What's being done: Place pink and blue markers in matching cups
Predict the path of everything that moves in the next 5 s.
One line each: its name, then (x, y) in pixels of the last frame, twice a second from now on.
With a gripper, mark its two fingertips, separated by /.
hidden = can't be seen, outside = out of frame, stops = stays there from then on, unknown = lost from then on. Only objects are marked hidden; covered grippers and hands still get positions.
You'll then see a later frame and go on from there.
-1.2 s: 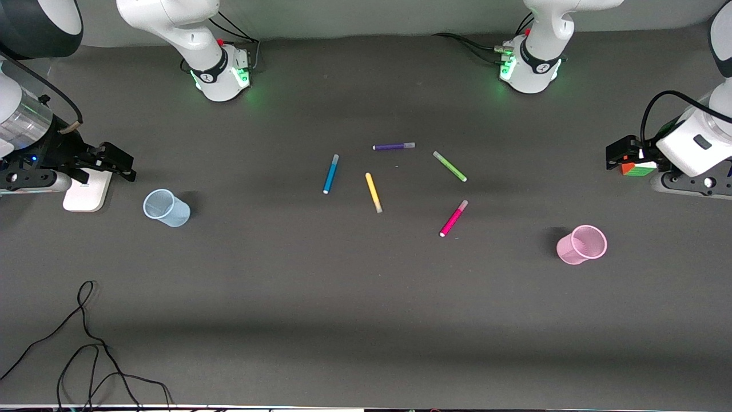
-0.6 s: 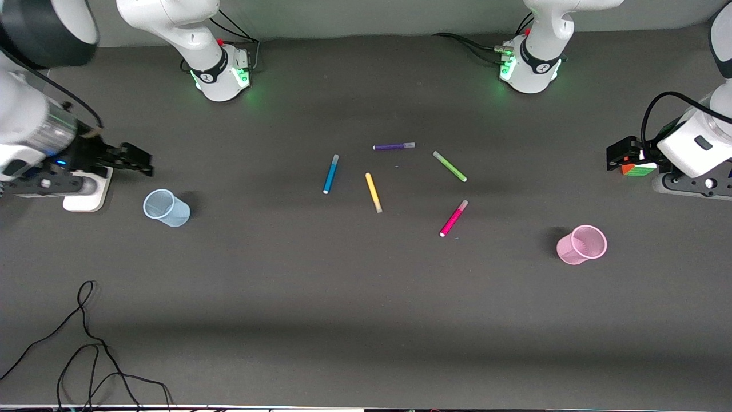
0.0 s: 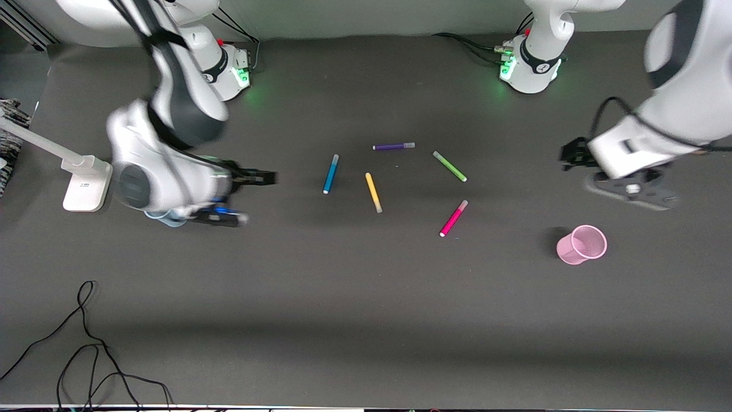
blue marker: (331, 174) (331, 174) (331, 174) (331, 174) (332, 174) (335, 175) (318, 173) (251, 180) (174, 188) (134, 199) (135, 209)
pink marker: (454, 219) (454, 219) (454, 219) (454, 219) (454, 219) (454, 219) (458, 222) (482, 223) (576, 211) (618, 206) (610, 209)
robot's left gripper: (567, 168)/(612, 180) (503, 178)/(541, 196) (478, 187)/(510, 204) (456, 201)/(483, 218) (452, 206)/(475, 220) (455, 210)/(471, 220) (460, 213)/(464, 215) (479, 210)/(485, 212) (567, 194)/(574, 195) (623, 189)/(631, 188) (605, 196)/(612, 195)
robot's right gripper: (240, 172)/(273, 175) (295, 174)/(324, 183) (323, 176)/(350, 185) (317, 180)/(342, 189) (324, 182)/(337, 187) (328, 183)/(333, 185) (316, 182)/(322, 184) (241, 189)/(247, 191) (157, 197)/(164, 197) (117, 209)/(124, 208) (131, 213)/(138, 212)

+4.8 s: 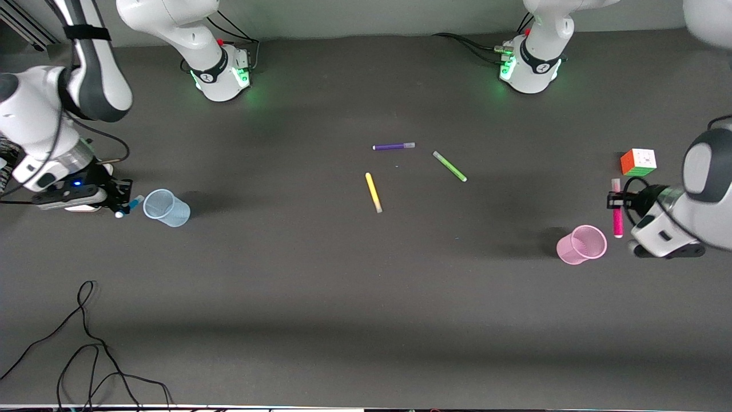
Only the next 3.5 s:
blue marker: (129, 207) (142, 211) (148, 211) (159, 210) (165, 209) stops
pink marker: (616, 208) (600, 211) (589, 219) (584, 234) (583, 240) stops
robot's left gripper: (611, 196)/(619, 196) (597, 200)/(604, 199) (586, 208)/(592, 208) (581, 212)/(598, 211) (588, 223)/(625, 221) (612, 221)/(654, 220) (617, 193)/(662, 191) (618, 176)/(665, 176)
robot's right gripper: (121, 213)/(127, 212) (135, 216)/(142, 215) (140, 216)/(146, 215) (136, 216)/(155, 213) (127, 216)/(160, 210) (116, 213)/(151, 204) (95, 188)/(135, 180) (68, 168)/(112, 163)

